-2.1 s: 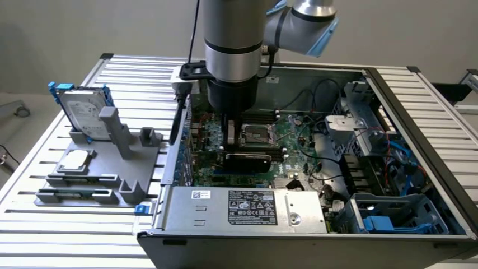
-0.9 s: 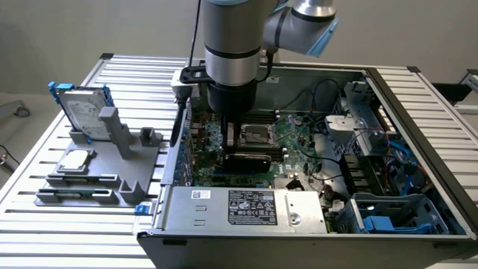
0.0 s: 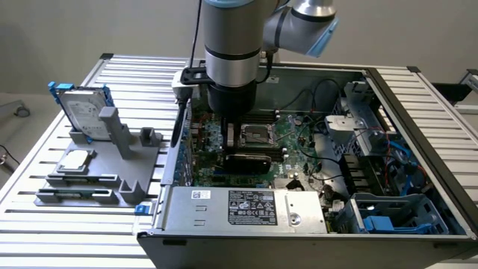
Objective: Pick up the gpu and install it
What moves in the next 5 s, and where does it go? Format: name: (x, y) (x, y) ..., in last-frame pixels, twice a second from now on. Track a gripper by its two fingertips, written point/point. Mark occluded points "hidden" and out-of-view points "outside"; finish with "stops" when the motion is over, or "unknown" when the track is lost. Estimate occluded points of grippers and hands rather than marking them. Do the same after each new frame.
gripper: (231, 151)/(231, 151) (230, 148)/(230, 148) (230, 144)/(230, 144) (225, 144)/(225, 144) (218, 144)/(218, 144) (210, 143)/(210, 143) (205, 143)/(205, 143) (204, 145)/(204, 145) (203, 145)/(203, 145) stops

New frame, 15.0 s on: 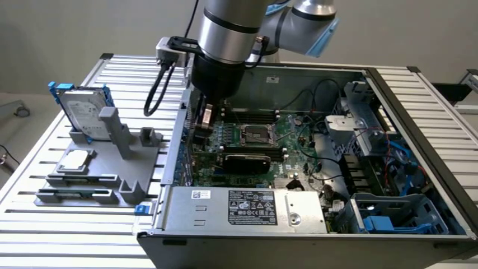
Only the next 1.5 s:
gripper: (199, 142)/(199, 142) (202, 142)/(202, 142) (207, 142)/(207, 142) (212, 142)/(212, 142)

